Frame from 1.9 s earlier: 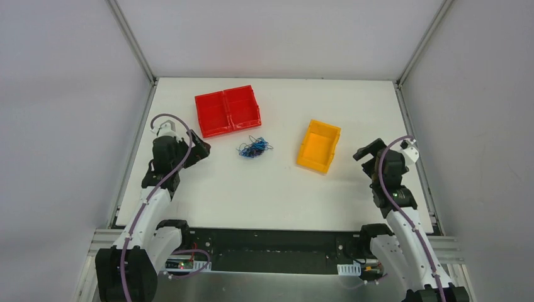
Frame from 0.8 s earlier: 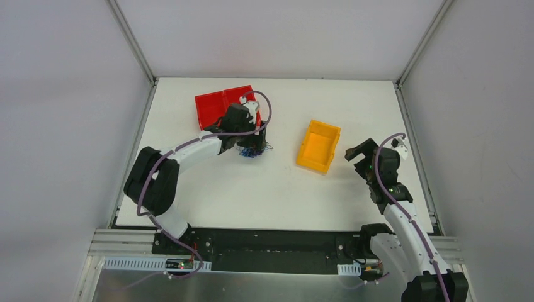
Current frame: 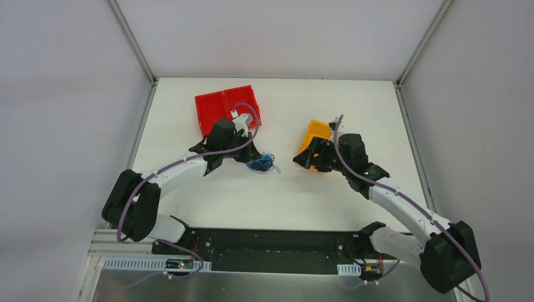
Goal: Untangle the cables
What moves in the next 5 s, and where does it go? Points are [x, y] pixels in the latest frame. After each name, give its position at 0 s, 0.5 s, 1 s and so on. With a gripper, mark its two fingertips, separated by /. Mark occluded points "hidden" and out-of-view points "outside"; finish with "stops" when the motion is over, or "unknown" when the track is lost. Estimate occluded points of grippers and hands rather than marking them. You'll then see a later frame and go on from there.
tangled bundle of blue and dark cables: [261, 163] [265, 165] [269, 165] [267, 169] [285, 170] [309, 171] [324, 172] [338, 175] [335, 179] [333, 189] [333, 189]
thin blue cable: [261, 162] [264, 164] [268, 163] [267, 164] [277, 155] [273, 145] [254, 150] [200, 156] [196, 143] [210, 134] [214, 117]
thin dark cable: [264, 164] [268, 168] [269, 170] [268, 174] [286, 175] [308, 176] [322, 176] [336, 179] [334, 183] [332, 192] [332, 192]
robot's left gripper: [262, 155]/[262, 155] [265, 152]/[265, 152] [269, 150]/[269, 150] [272, 150]/[272, 150] [269, 138]/[269, 138] [238, 123]/[238, 123] [206, 130]/[206, 130] [160, 135]/[160, 135] [203, 133]/[203, 133] [206, 104]/[206, 104] [202, 77]/[202, 77]
robot's right gripper: [294, 159]/[308, 161] [273, 169]/[285, 167] [269, 169]/[283, 163] [257, 172]/[270, 164] [281, 177]/[286, 176] [303, 172]/[309, 172] [321, 173]/[326, 174] [341, 173]/[347, 176] [327, 171]/[347, 179] [324, 168]/[344, 174] [321, 163]/[342, 167]

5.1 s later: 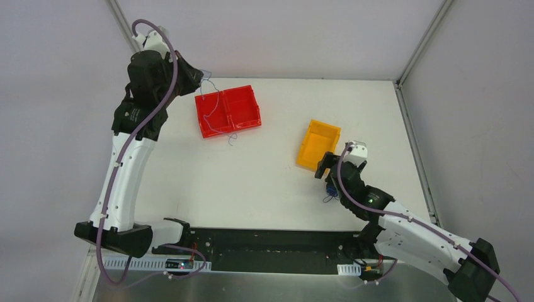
thin blue cable: [215, 112] [206, 101] [204, 97] [201, 94] [207, 108] [211, 109] [221, 104] [218, 104] [213, 105] [211, 114] [212, 115]
robot's left gripper: [201, 71]/[201, 71] [197, 53]/[197, 53] [198, 49]/[198, 49] [193, 54]/[193, 54] [205, 75]/[205, 75] [213, 86]/[213, 86] [238, 86]/[238, 86] [219, 94]/[219, 94] [207, 87]/[207, 87] [207, 105]/[207, 105] [217, 109]/[217, 109]

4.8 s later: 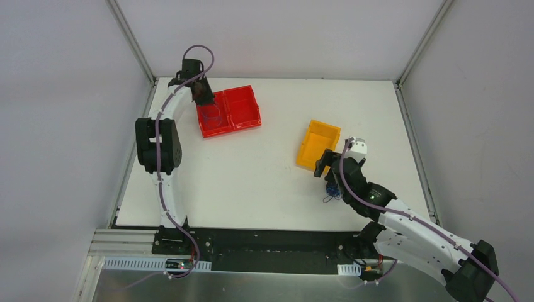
tangled bundle of blue and dark cables: [333, 189] [334, 188] [335, 187] [334, 185] [306, 186] [273, 181] [266, 179] [266, 180] [267, 180] [251, 165] [233, 155]
thin dark cable: [332, 192] [333, 192] [337, 191] [336, 190] [308, 191] [277, 186] [271, 185] [271, 186] [271, 185] [274, 172] [279, 164]
robot's left gripper: [214, 102]/[214, 102] [213, 109]/[222, 107] [215, 101]/[239, 97] [225, 148]/[247, 148] [226, 148]/[248, 150] [231, 151]/[252, 152] [245, 164]/[263, 165] [257, 170]/[268, 170] [263, 171]/[266, 170] [261, 167]/[261, 167] [215, 153]/[215, 153]
robot's right gripper: [318, 162]/[339, 166] [321, 164]/[342, 168] [333, 167]/[352, 177] [341, 178]/[342, 179] [317, 187]/[317, 187] [272, 162]/[289, 168] [291, 164]/[307, 168] [281, 173]/[293, 174] [279, 186]/[290, 186] [286, 185]/[286, 185] [327, 170]/[327, 170]

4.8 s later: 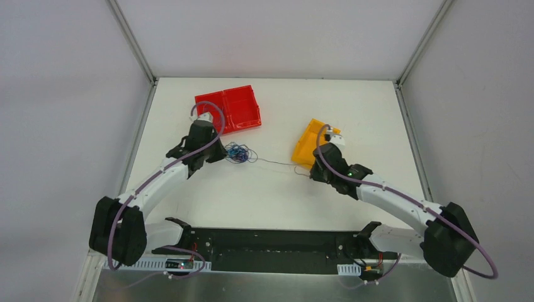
tangled bundle of blue and dark cables: [239, 154] [221, 159] [216, 166] [224, 165] [231, 163] [235, 165] [241, 168] [248, 170] [249, 171] [249, 171] [245, 169]
thin dark cable: [276, 163] [286, 165] [273, 185] [261, 195] [258, 195] [267, 192] [283, 186] [299, 180] [302, 176] [301, 172] [303, 169]
robot's left gripper: [227, 152]/[227, 152] [198, 156]/[198, 156] [194, 158]/[194, 158] [221, 146]/[221, 146] [224, 147]/[224, 147] [212, 147]/[212, 147] [187, 155]/[187, 155] [187, 159]/[202, 147] [228, 156]/[249, 153] [241, 146]/[260, 143] [256, 163]/[260, 162]
robot's right gripper: [312, 170]/[312, 170] [343, 172]/[343, 172] [342, 170]/[342, 170] [284, 182]/[297, 179] [237, 184]/[252, 176] [248, 187]/[248, 187] [315, 171]/[315, 171] [333, 172]/[333, 172] [315, 156]/[315, 156] [315, 161]/[315, 161] [315, 163]/[315, 163]

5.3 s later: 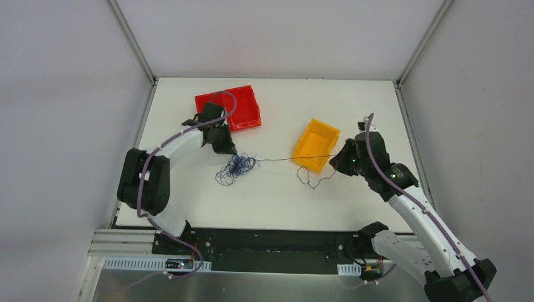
tangled bundle of blue and dark cables: [238, 167] [198, 169] [209, 170] [216, 173] [218, 174] [220, 174] [222, 174] stops
thin dark cable: [307, 167] [339, 177] [327, 160] [313, 136] [314, 128] [316, 124] [319, 136] [321, 132] [321, 134] [320, 142] [322, 141]
robot's left gripper: [236, 151]/[236, 151] [193, 153]/[193, 153] [204, 154]/[204, 154] [214, 157]/[214, 157] [220, 159]/[220, 159] [221, 158]/[221, 158] stops
robot's right gripper: [332, 161]/[332, 161] [361, 162]/[361, 162] [333, 146]/[333, 146] [324, 110]/[324, 110] [321, 88]/[321, 88] [327, 102]/[327, 102] [325, 127]/[325, 127] [330, 102]/[330, 102] [330, 123]/[330, 123] [328, 131]/[328, 131] [336, 127]/[336, 127]

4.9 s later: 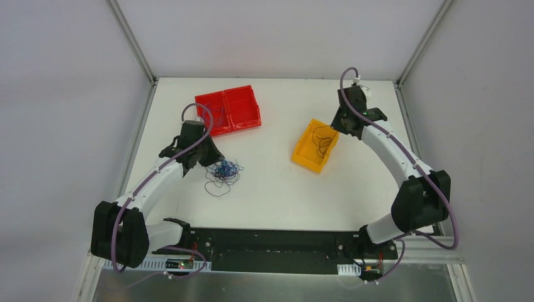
tangled bundle of blue and dark cables: [224, 173] [225, 172] [225, 172] [225, 172] [226, 172] [230, 172] [242, 172] [258, 173] [273, 181] stops
thin dark cable: [322, 141] [318, 144] [315, 148] [315, 148] [315, 149] [315, 149] [317, 146] [321, 142] [323, 139] stops
yellow plastic bin: [315, 146] [315, 146] [315, 146] [316, 146] [316, 146] [316, 146] [318, 144] [321, 141] [322, 138] stops
robot's left gripper: [224, 157]/[224, 157] [224, 157]/[224, 157] [226, 156]/[226, 156] [226, 156]/[226, 156] [226, 155]/[226, 155] [230, 157]/[230, 157] [243, 154]/[243, 154] [263, 152]/[263, 152] [249, 154]/[266, 155] [239, 167]/[255, 167] [249, 165]/[265, 164]
robot's right gripper: [337, 127]/[337, 127] [328, 133]/[328, 133] [323, 142]/[324, 142] [320, 133]/[327, 135] [315, 130]/[324, 133] [281, 155]/[290, 156] [301, 153]/[309, 155] [302, 153]/[313, 154] [298, 160]/[309, 161] [278, 168]/[288, 168] [278, 169]/[278, 169]

